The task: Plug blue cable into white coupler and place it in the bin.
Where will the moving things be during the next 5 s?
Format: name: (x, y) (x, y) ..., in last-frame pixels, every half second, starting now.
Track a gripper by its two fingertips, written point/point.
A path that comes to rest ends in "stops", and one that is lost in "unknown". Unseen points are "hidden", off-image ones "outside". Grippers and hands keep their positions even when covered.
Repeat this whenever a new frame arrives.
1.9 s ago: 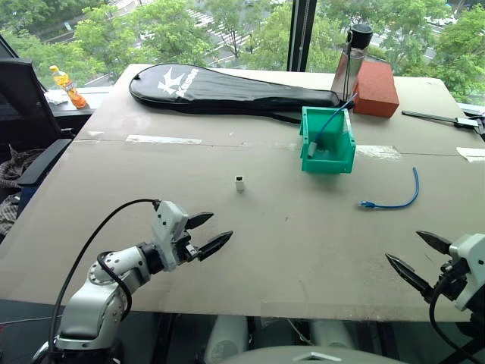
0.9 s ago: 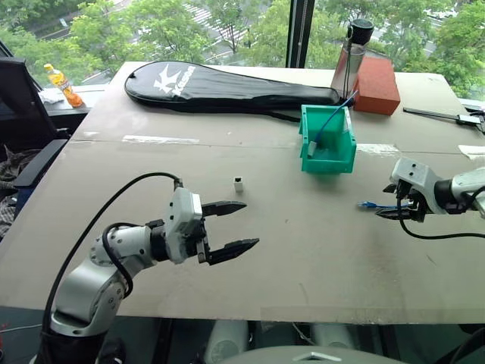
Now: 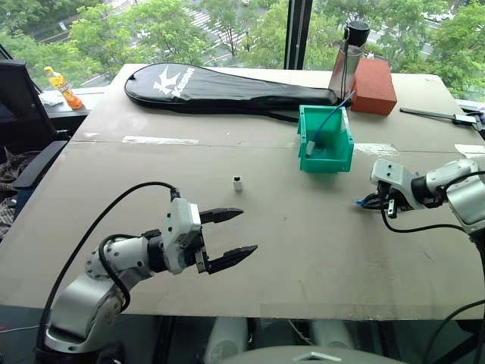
blue network cable: (396, 195) (338, 212) (338, 212) (338, 212) (340, 207) (348, 182) (359, 164) (365, 150) (363, 151) (364, 151) (361, 147)
left gripper: (244, 211)/(258, 246) (236, 218)/(251, 252) (243, 214)/(253, 247) (276, 204)/(280, 236) (297, 206)/(301, 234) (306, 192)/(308, 207) (317, 176)/(318, 183) (319, 165)/(321, 175) (319, 165)/(321, 174) (316, 165)/(319, 175) (295, 163)/(304, 179)
right gripper: (361, 206)/(363, 200) (310, 228)/(311, 223) (318, 239)/(328, 204) (354, 264)/(376, 227) (362, 269)/(383, 233) (336, 239)/(360, 221) (314, 190)/(337, 193) (317, 163)/(326, 166) (322, 158)/(327, 164) stops

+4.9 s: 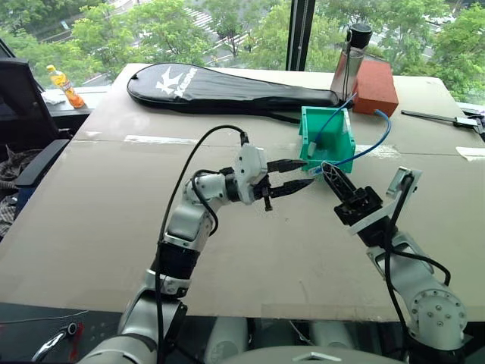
blue network cable: (361, 149) (357, 142) (355, 141) (358, 144) (362, 146) (368, 146) (323, 140) (307, 156) (295, 167) (288, 172) (281, 181)
white coupler: hidden (239, 184) (239, 184) (237, 184) (237, 183) (254, 187) (302, 220) stops
left gripper: (308, 162)/(314, 179) (246, 166)/(260, 180) (226, 172)/(242, 187) (231, 174)/(243, 192) (239, 180)/(243, 187) (257, 185)/(261, 193) (306, 218)/(307, 227) stops
right gripper: (322, 162)/(326, 165) (319, 159)/(323, 162) (318, 161)/(321, 164) (320, 164)/(324, 167) (324, 165)/(327, 168) (330, 170)/(333, 170) (314, 196)/(318, 190) (309, 204)/(312, 197) (306, 209)/(308, 203) (305, 211)/(306, 204) (304, 213)/(304, 207)

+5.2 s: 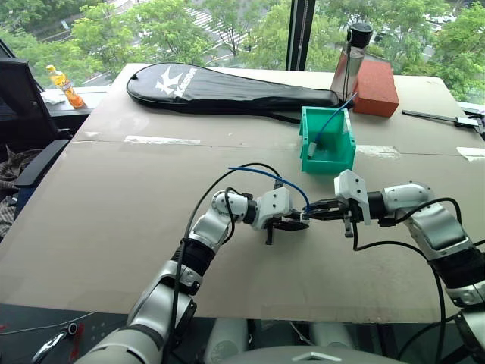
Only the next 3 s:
blue network cable: (279, 185) (279, 184) (272, 184) (290, 141) (308, 98) (299, 128) (296, 127)
white coupler: (305, 220) (304, 220) (302, 218) (319, 179) (336, 139) (329, 155) (326, 156)
left gripper: (307, 219)/(309, 227) (306, 219)/(308, 226) (305, 217)/(307, 224) (322, 177)/(325, 184) (339, 136)/(344, 143) (337, 133)/(351, 142) (275, 152)/(296, 164)
right gripper: (303, 215)/(303, 209) (302, 215)/(302, 209) (307, 206)/(311, 185) (332, 208)/(346, 191) (356, 210)/(380, 198) (351, 212)/(376, 201) (354, 209)/(398, 190)

